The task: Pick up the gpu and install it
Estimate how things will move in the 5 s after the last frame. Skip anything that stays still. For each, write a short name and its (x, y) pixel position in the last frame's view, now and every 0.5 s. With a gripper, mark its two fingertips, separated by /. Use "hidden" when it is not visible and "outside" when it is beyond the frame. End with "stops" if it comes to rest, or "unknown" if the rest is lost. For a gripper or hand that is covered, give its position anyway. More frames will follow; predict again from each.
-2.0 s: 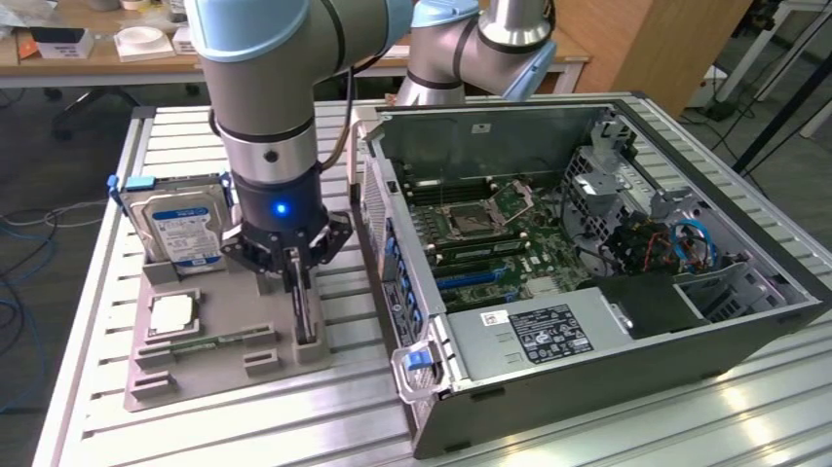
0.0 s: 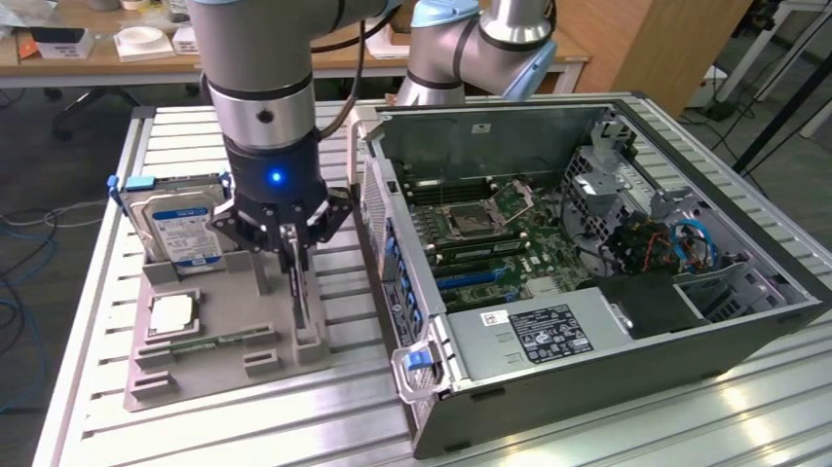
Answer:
graphics card: (296, 282) (296, 278) (295, 274) (295, 271) (294, 269) (293, 265) (293, 261) (292, 256) (291, 252) stops
gripper: (303, 269)/(288, 271) (303, 264)/(287, 266) (302, 261)/(287, 263) (302, 259)/(287, 261) (302, 258)/(286, 260) (302, 254)/(286, 257) (301, 250)/(285, 253) (301, 246)/(284, 248) (300, 243)/(284, 245) stops

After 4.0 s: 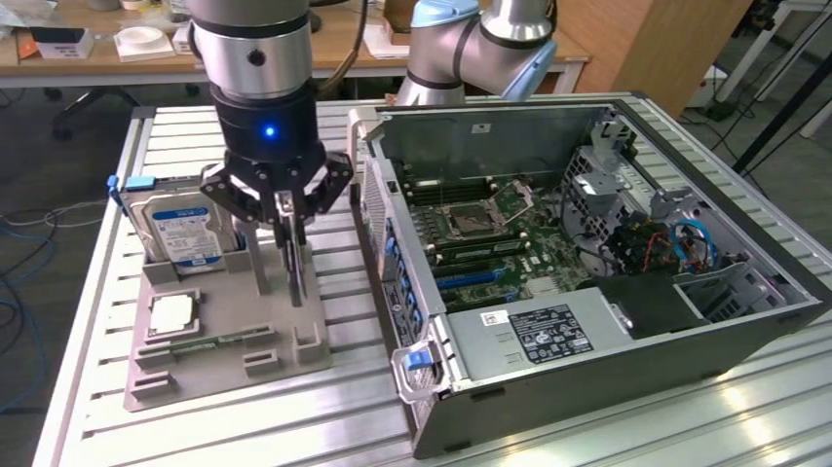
graphics card: (291, 252) (291, 249) (291, 245) (290, 242) (290, 239) (289, 232) (288, 224) (287, 215) (286, 208) (286, 203) (285, 198)
gripper: (300, 243)/(284, 245) (300, 240)/(284, 242) (300, 238)/(283, 240) (299, 235)/(283, 237) (299, 232)/(282, 234) (298, 227)/(281, 229) (297, 218)/(280, 221) (296, 210)/(278, 212) (295, 203)/(277, 205) (295, 198)/(276, 200) (294, 195)/(276, 197)

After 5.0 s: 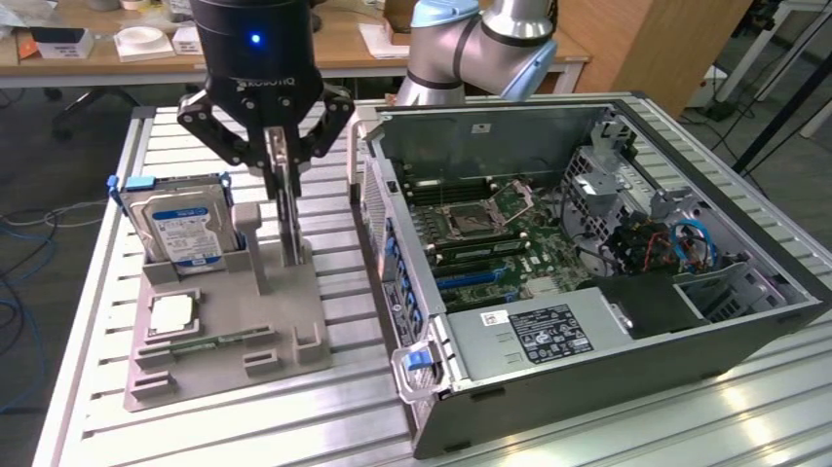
graphics card: (285, 198) (285, 198) (284, 195) (284, 191) (283, 186) (283, 181) (282, 176) (283, 176) (288, 176) (293, 176) (299, 175)
gripper: (294, 195)/(276, 197) (294, 194)/(276, 196) (294, 194)/(276, 195) (294, 194)/(276, 195) (294, 191)/(275, 193) (293, 183)/(274, 184) (292, 175)/(272, 176) (292, 174)/(273, 176) (297, 174)/(278, 176) (303, 173)/(284, 175) (307, 173)/(288, 175)

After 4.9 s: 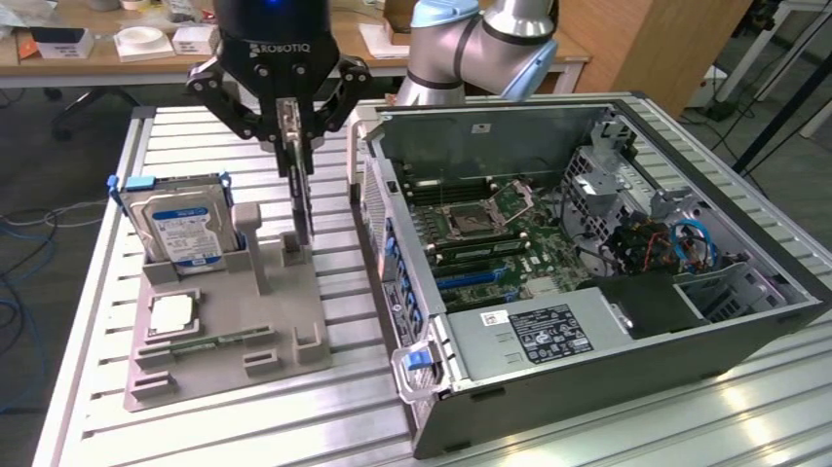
graphics card: (298, 175) (302, 175) (307, 174) (311, 174) (316, 174) (321, 173) (325, 173) (330, 172) (337, 171) (345, 170) (355, 170)
gripper: (306, 173)/(287, 175) (310, 173)/(291, 175) (313, 173)/(295, 175) (318, 173)/(299, 175) (324, 172)/(306, 174) (329, 172)/(310, 173) (332, 171)/(314, 173) (337, 171)/(319, 173) (343, 170)/(325, 172) (350, 170)/(333, 171) (359, 169)/(341, 171)

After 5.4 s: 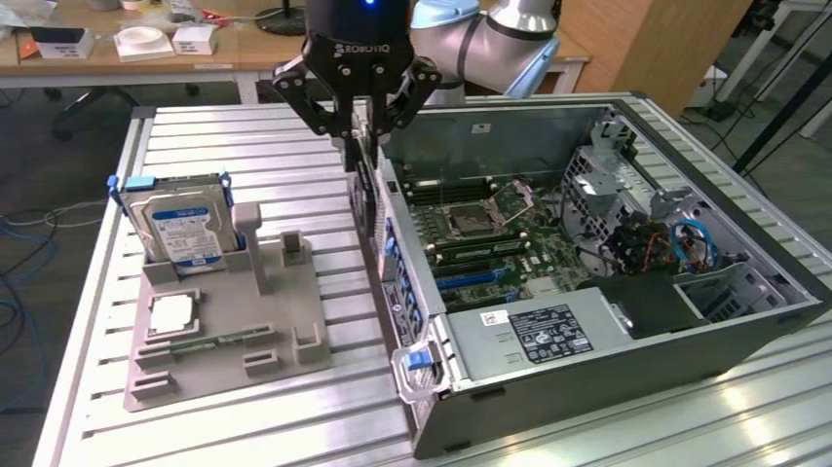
graphics card: (364, 170) (376, 169) (389, 168) (402, 168) (413, 167) (423, 166) (432, 165) (442, 164) (451, 163) (459, 162) (468, 161)
gripper: (369, 168)/(351, 170) (380, 167)/(363, 169) (392, 166)/(375, 167) (404, 165)/(388, 166) (416, 164)/(400, 165) (426, 163)/(410, 164) (435, 162)/(419, 163) (443, 161)/(427, 162) (451, 160)/(436, 162) (460, 160)/(444, 161) (468, 159)/(452, 160)

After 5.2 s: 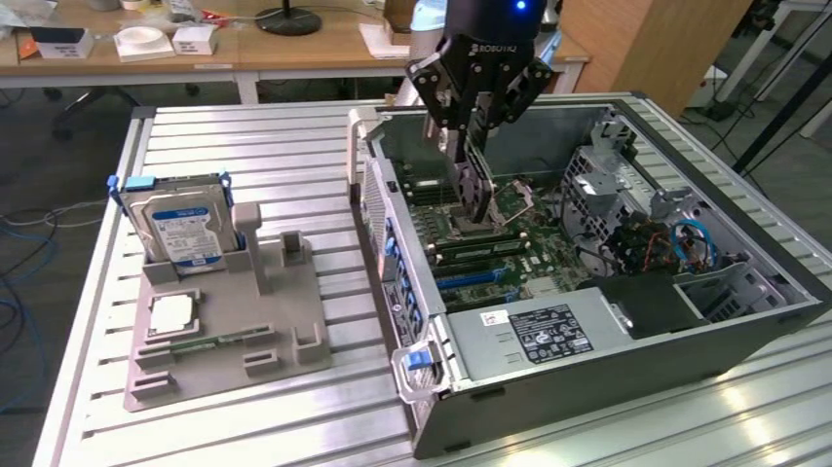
graphics card: (472, 161) (480, 160) (489, 159) (499, 159) (509, 158) (519, 158) (528, 157) (537, 157) (542, 157) stops
gripper: (471, 159)/(456, 160) (479, 158)/(464, 159) (487, 157)/(472, 158) (497, 156)/(482, 157) (508, 155)/(494, 156) (519, 154)/(505, 155) (530, 153)/(516, 154) (539, 152)/(525, 153) (547, 151)/(533, 153) stops

